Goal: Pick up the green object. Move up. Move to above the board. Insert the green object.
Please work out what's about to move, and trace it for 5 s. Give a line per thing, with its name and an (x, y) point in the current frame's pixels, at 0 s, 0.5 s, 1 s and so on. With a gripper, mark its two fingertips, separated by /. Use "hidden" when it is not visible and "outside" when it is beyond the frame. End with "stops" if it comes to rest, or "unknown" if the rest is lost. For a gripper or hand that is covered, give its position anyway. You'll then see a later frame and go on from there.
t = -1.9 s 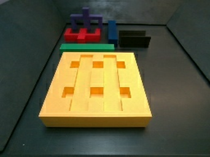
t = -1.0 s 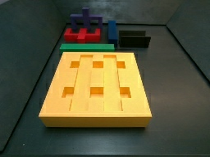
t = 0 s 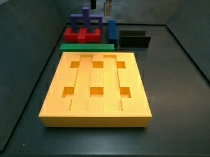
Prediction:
green rectangular bar: (87, 49) (87, 49) (87, 49) (87, 49) (87, 49) (87, 49) (86, 49) (87, 48) (87, 49) (85, 40) (82, 7)
robot gripper: (93, 9)/(107, 15) (95, 17)/(101, 27) (93, 29)/(96, 39) (88, 41)/(88, 51) (86, 44)/(85, 55) (83, 45)/(81, 55) (83, 46)/(82, 53) (83, 46)/(82, 52) (83, 48)/(82, 53) (81, 38)/(80, 44) (77, 5)/(75, 11)

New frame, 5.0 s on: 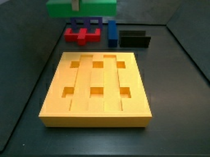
green rectangular bar: (82, 7) hidden hidden hidden hidden hidden hidden (86, 5) (84, 25) (82, 46) (82, 61)
robot gripper: (77, 5)/(75, 11) outside outside outside outside outside outside outside (73, 29)/(95, 29) (73, 45)/(93, 46) (72, 61)/(91, 61)

